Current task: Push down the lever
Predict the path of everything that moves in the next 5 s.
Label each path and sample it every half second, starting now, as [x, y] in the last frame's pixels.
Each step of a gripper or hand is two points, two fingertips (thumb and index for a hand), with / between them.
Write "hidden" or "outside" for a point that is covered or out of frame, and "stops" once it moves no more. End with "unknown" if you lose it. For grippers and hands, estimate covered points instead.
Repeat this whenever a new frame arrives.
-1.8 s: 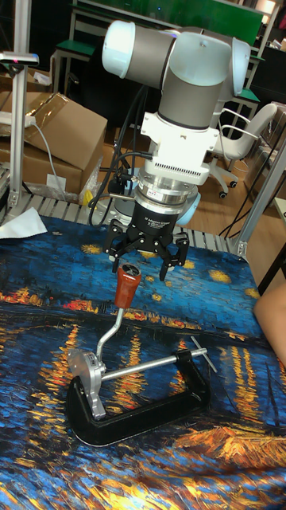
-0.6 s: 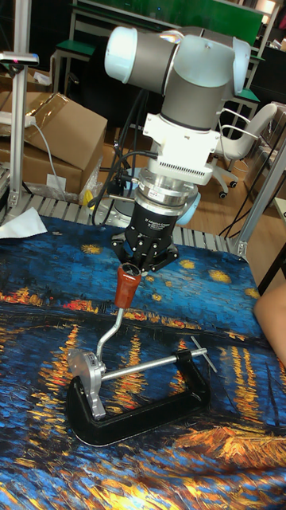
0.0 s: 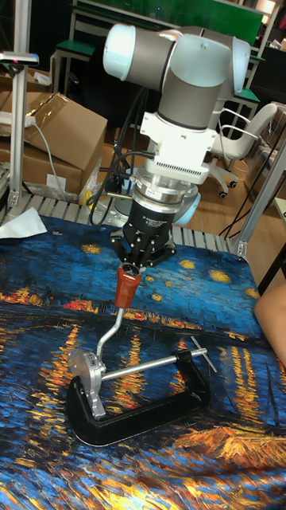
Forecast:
metal lever with red-brown handle: [120, 314] [120, 314] [120, 314] [120, 314] [120, 314] [120, 314] [120, 314] [120, 314] [121, 314] [121, 314] [120, 322]
black C-clamp: [141, 401] [141, 401] [141, 401] [141, 401] [141, 401] [141, 401] [141, 401] [141, 401] [141, 401] [141, 401] [142, 407]
black two-finger gripper: [130, 278]/[134, 279] [124, 270]/[128, 271] [119, 264]/[123, 264] [120, 266]/[124, 267] [119, 268]/[123, 269] [116, 269]/[121, 269] [115, 270]/[119, 271] [115, 273]/[119, 274] [117, 277]/[121, 278] [118, 281]/[122, 282] [118, 288]/[122, 289]

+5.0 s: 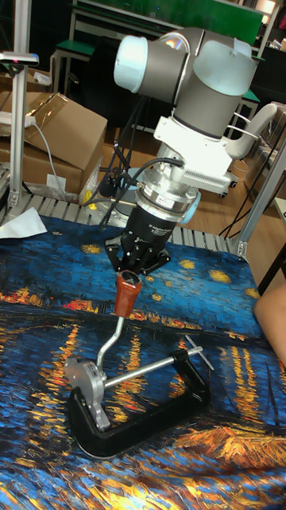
metal lever with red-brown handle: [120, 322] [120, 327] [125, 330] [132, 333] [138, 339] [145, 352] [152, 366] [156, 380] [159, 393] [162, 404] [161, 403]
black C-clamp: [142, 407] [141, 410] [144, 413] [148, 415] [148, 415] [148, 415] [148, 415] [148, 414] stops
black two-finger gripper: [118, 288]/[122, 289] [114, 292]/[118, 294] [117, 296]/[121, 297] [122, 299]/[126, 301] [135, 309]/[139, 310] [147, 327]/[151, 328] [158, 347]/[162, 348] [164, 365]/[168, 365] [168, 382]/[172, 383] [170, 394]/[175, 395] [164, 386]/[169, 387]
human hand: outside [198, 372]/[172, 365] [203, 377]/[176, 368] [210, 384]/[181, 372] stops

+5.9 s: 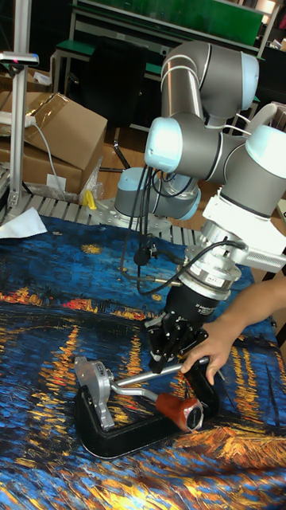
metal lever with red-brown handle: [160, 403] [159, 408] [158, 415] [155, 424] [152, 434] [150, 442] stops
black two-finger gripper: [153, 372]/[158, 373] [153, 388]/[158, 389] [153, 406]/[157, 407] [151, 420]/[155, 420] [150, 433]/[154, 434] [149, 443]/[152, 444] [147, 431]/[151, 432] [145, 418]/[149, 420] [149, 405]/[153, 407] [160, 391]/[165, 393] [165, 373]/[170, 375]
human hand: [212, 384]/[183, 372] [212, 384]/[183, 372] [212, 385]/[183, 372] [212, 385]/[183, 372] [212, 385]/[183, 372] [212, 385]/[183, 372] [212, 384]/[183, 372] [213, 384]/[184, 372] [214, 381]/[190, 368] [215, 373]/[204, 360] [229, 370]/[222, 361]

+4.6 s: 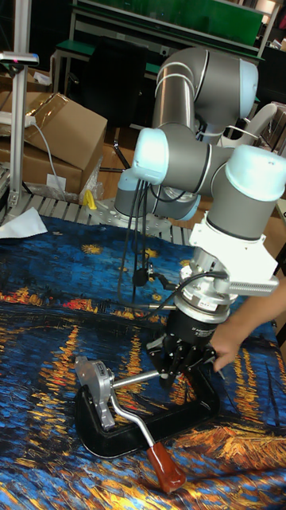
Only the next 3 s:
black two-finger gripper: [163, 389]/[167, 390] [166, 369]/[171, 371] [178, 359]/[182, 361] [194, 356]/[199, 357] [194, 337]/[199, 338] [181, 308]/[186, 310] [169, 280]/[174, 281]
human hand: [216, 371]/[206, 358] [232, 369]/[225, 362] [237, 368]/[232, 362] [236, 368]/[232, 359] [233, 367]/[230, 358] [231, 365]/[227, 358] [228, 363]/[224, 358]

